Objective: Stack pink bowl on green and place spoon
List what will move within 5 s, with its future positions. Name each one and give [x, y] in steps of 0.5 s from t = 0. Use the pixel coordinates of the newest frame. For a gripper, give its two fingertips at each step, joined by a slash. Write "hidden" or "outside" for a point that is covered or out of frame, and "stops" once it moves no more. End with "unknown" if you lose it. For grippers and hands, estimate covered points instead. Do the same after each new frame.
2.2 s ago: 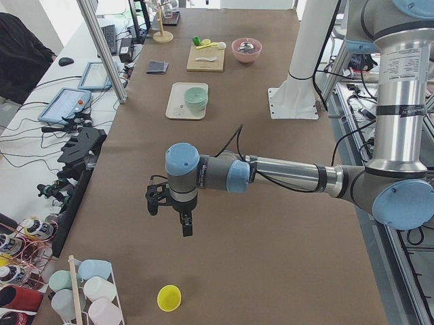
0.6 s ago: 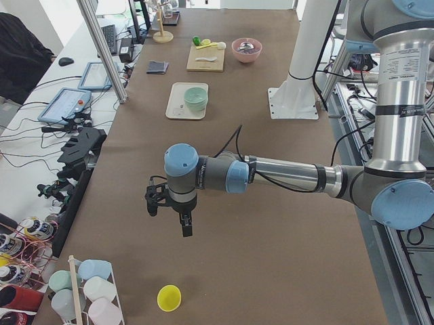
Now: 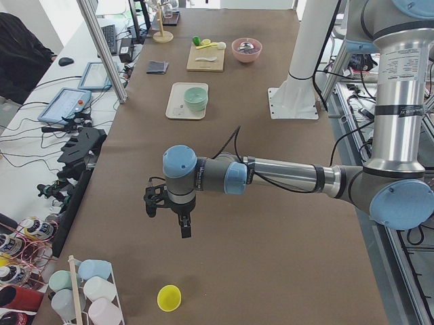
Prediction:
robot's left gripper: [186, 234]/[183, 210] [184, 234]/[182, 210] [182, 233]/[180, 209] [178, 232]/[176, 208] [176, 231]/[175, 207] [177, 231]/[176, 207] [177, 230]/[176, 207] [175, 226]/[174, 202] [175, 225]/[175, 201] [168, 214]/[169, 191] [176, 171]/[175, 152]

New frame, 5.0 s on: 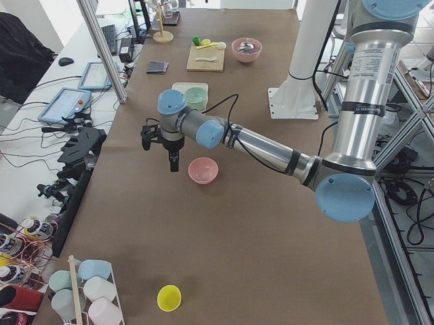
small pink bowl: [203, 171] [203, 171] [203, 170] [206, 168] [210, 166] [204, 141] [197, 125] [189, 113] [187, 110] stops
robot's left gripper: [174, 172]/[174, 153] [193, 182]/[192, 165] [200, 189]/[199, 171] [208, 189]/[206, 174] [211, 178]/[211, 177] [208, 155]/[208, 154] [196, 134]/[196, 133] [192, 125]/[192, 124] stops
robot's right gripper: [208, 4]/[209, 0] [208, 4]/[209, 1] [208, 4]/[208, 1] [208, 4]/[208, 0] [208, 4]/[208, 1] [206, 6]/[206, 2] [197, 22]/[198, 17] [197, 46]/[198, 40] [201, 60]/[201, 54] [204, 63]/[203, 58] [203, 62]/[203, 60]

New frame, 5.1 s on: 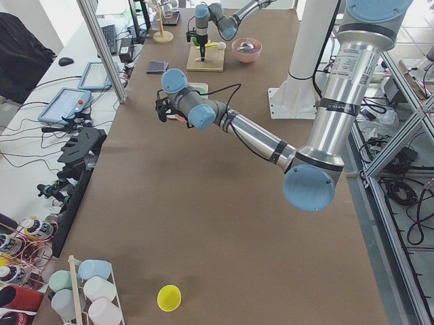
small pink bowl: [186, 109] [188, 101] [190, 93] [192, 88] [194, 90] [195, 93] stops
white spoon: [206, 59] [203, 53] [200, 47] [197, 42] [197, 42] [197, 42] [196, 41] [195, 39] [194, 44] [195, 67] [191, 82]
robot's left gripper: [191, 122]/[191, 121] [186, 104]/[185, 103] [195, 97]/[195, 96] [195, 99]/[195, 98] [198, 100]/[198, 99] [200, 99]/[199, 98] [200, 101]/[199, 97] [195, 101]/[190, 86] [171, 112]/[165, 95] [166, 162]/[166, 142] [170, 175]/[171, 154]
robot's right gripper: [203, 61]/[203, 60] [198, 53]/[198, 52] [195, 46]/[195, 45] [194, 45]/[195, 44] [194, 45]/[194, 44] [194, 45]/[194, 44] [194, 45]/[194, 44] [192, 42]/[192, 41] [191, 44]/[191, 43] [190, 70]/[190, 69] [182, 86]/[183, 85]

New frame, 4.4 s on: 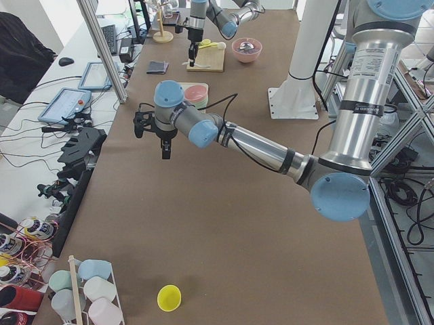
white spoon: [196, 65] [192, 79] [189, 90] [189, 93] stops
robot's left gripper: [165, 156]/[165, 136] [170, 174]/[170, 153] [170, 175]/[171, 154] [170, 175]/[171, 154] [171, 177]/[171, 156] [167, 194]/[168, 171] [168, 213]/[173, 190] [175, 228]/[178, 204] [176, 241]/[179, 216] [180, 243]/[182, 219] [180, 243]/[182, 218]
robot's right gripper: [191, 66]/[191, 65] [183, 85]/[184, 84] [181, 88]/[182, 88] [181, 88]/[183, 86] [186, 69]/[189, 66] [193, 37]/[193, 30] [196, 13]/[195, 6] [202, 1]/outside [210, 3]/outside [213, 5]/[213, 0] [210, 3]/outside

